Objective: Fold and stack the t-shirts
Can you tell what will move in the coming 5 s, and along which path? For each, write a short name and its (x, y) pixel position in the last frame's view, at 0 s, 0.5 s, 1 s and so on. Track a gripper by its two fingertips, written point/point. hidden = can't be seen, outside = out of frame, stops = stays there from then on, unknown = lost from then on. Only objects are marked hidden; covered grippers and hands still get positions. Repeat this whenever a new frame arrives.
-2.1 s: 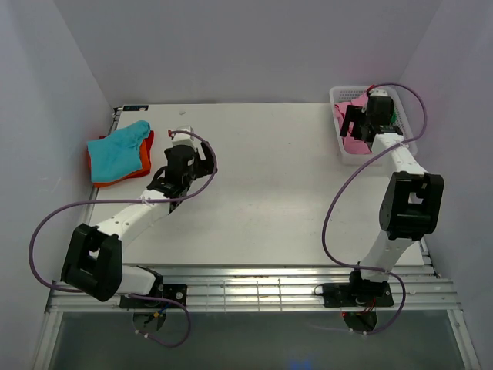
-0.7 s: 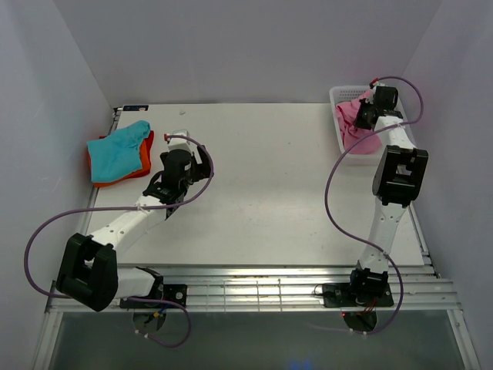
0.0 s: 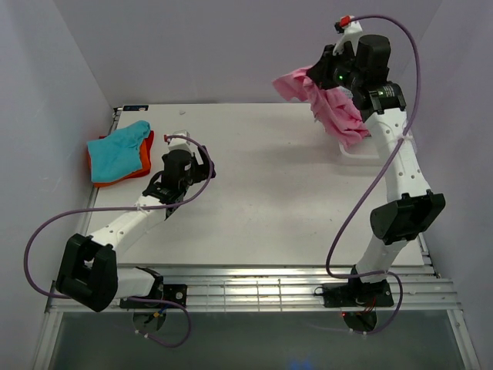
pink t-shirt: (329, 106) (282, 120) (224, 152) (238, 189) (247, 197) stops
robot's left gripper: (189, 168)/(212, 164) (188, 164)/(211, 159) (189, 165)/(211, 159) (187, 169)/(210, 163) (187, 173)/(210, 167) (187, 179)/(210, 173) (187, 179)/(209, 173) (178, 188)/(201, 182) (172, 188)/(195, 180) (172, 187)/(195, 180) (177, 180)/(200, 173)
robot's right gripper: (310, 71)/(310, 71) (259, 65)/(259, 65) (262, 69)/(262, 69) (305, 158)/(305, 158) (292, 190)/(316, 186) (243, 233)/(260, 221) (211, 227)/(229, 211) (209, 230)/(224, 217) (210, 225)/(225, 212) (215, 224)/(229, 212) (230, 225)/(238, 219)

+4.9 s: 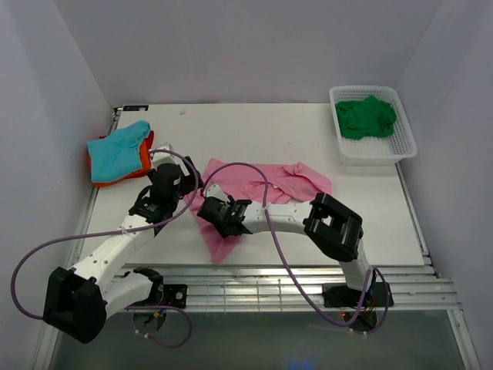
pink t-shirt: (249, 197) (255, 194) (255, 194) (254, 194) (252, 194) (247, 193) (267, 188) (290, 188) (300, 194) stops
robot's left gripper: (176, 181)/(199, 174) (182, 181)/(204, 174) (183, 179)/(206, 172) (183, 180)/(205, 173) (183, 179)/(205, 173) (183, 179)/(205, 173) (190, 184)/(211, 179) (194, 195)/(214, 190) (214, 211)/(229, 212) (224, 224)/(239, 228) (230, 224)/(244, 229)
robot's right gripper: (228, 226)/(239, 218) (238, 224)/(251, 214) (240, 222)/(250, 215) (236, 221)/(241, 217) (239, 219)/(239, 219) (299, 156)/(299, 156) (340, 161)/(340, 161) (389, 142)/(389, 142) (384, 153)/(384, 153) (378, 151)/(378, 151) (376, 153)/(376, 153)

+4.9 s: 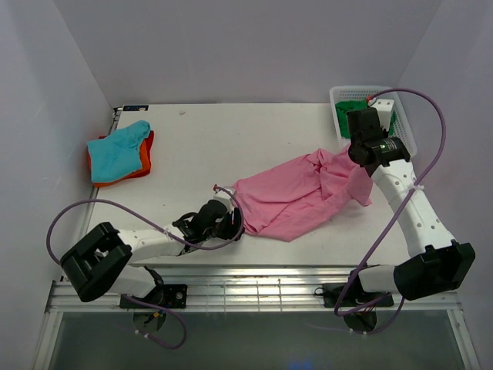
pink t-shirt: (300, 194) (300, 194) (293, 182) (273, 168) (260, 179) (260, 197) (260, 209) (257, 209) (254, 211) stops
robot's left gripper: (229, 225)/(244, 229) (239, 224)/(239, 224) (238, 174)/(238, 174) (182, 138)/(182, 138) (155, 147)/(155, 147) (169, 156)/(169, 156) (172, 174)/(180, 170) (178, 163)/(192, 158) (196, 174)/(198, 174) (197, 184)/(201, 183) (190, 185)/(202, 181)
robot's right gripper: (376, 153)/(376, 153) (377, 154)/(377, 154) (376, 152)/(376, 152) (381, 128)/(381, 128) (423, 113)/(423, 113) (360, 131)/(360, 131) (335, 146)/(335, 146) (326, 151)/(340, 152) (289, 172)/(293, 171) (289, 179)/(296, 177) (288, 179)/(295, 177)

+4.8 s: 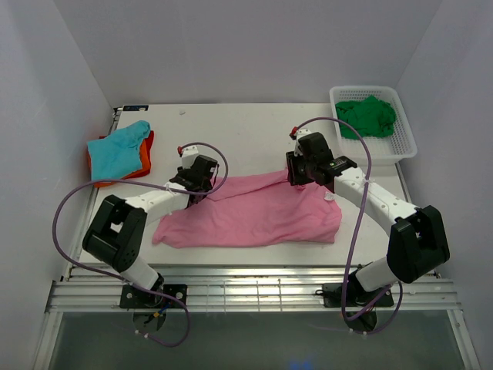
robot's left gripper: (192, 185)/(202, 182) (192, 189)/(202, 186) (199, 183)/(199, 183) (205, 161)/(205, 161) (188, 165)/(206, 160) (198, 173)/(200, 173) (191, 173)/(195, 171) (195, 174)/(201, 172) stops
robot's right gripper: (289, 179)/(296, 177) (288, 179)/(295, 178) (289, 178)/(296, 176) (290, 181)/(297, 180) (293, 188)/(300, 186) (293, 190)/(300, 188) stops

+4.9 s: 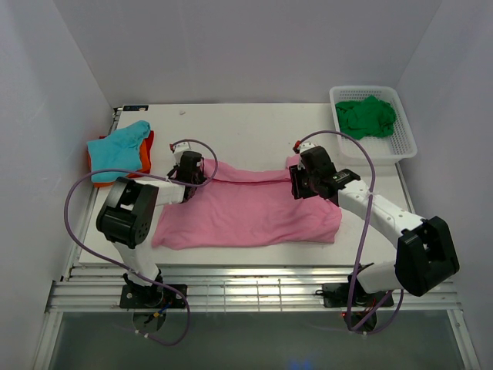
robot's left gripper: (195, 175)/(198, 174) (195, 175)/(199, 173) (197, 173)/(197, 173) (196, 170)/(196, 170) (196, 168)/(196, 168) (184, 153)/(184, 153) (177, 162)/(177, 162) (175, 166)/(175, 166) (175, 168)/(175, 168) stops
robot's right gripper: (293, 192)/(301, 190) (293, 193)/(301, 191) (292, 194)/(301, 192) (292, 194)/(301, 192) (293, 195)/(301, 193) (301, 174)/(312, 172) (296, 161)/(305, 159) (291, 162)/(300, 160) (286, 169)/(296, 166) (289, 171)/(295, 169) (290, 170)/(298, 168)

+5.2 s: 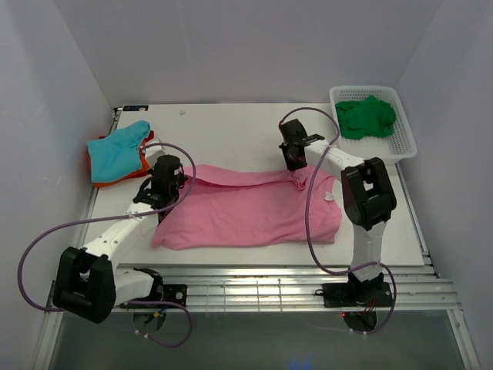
robot's right gripper: (294, 168)/(296, 168) (308, 164)/(308, 164) (320, 160)/(320, 160) (323, 184)/(339, 182) (309, 183)/(319, 181) (313, 182)/(321, 181) (314, 180)/(323, 179) (314, 181)/(319, 180) (314, 182)/(321, 181) (313, 185)/(318, 184) (318, 185)/(318, 185)

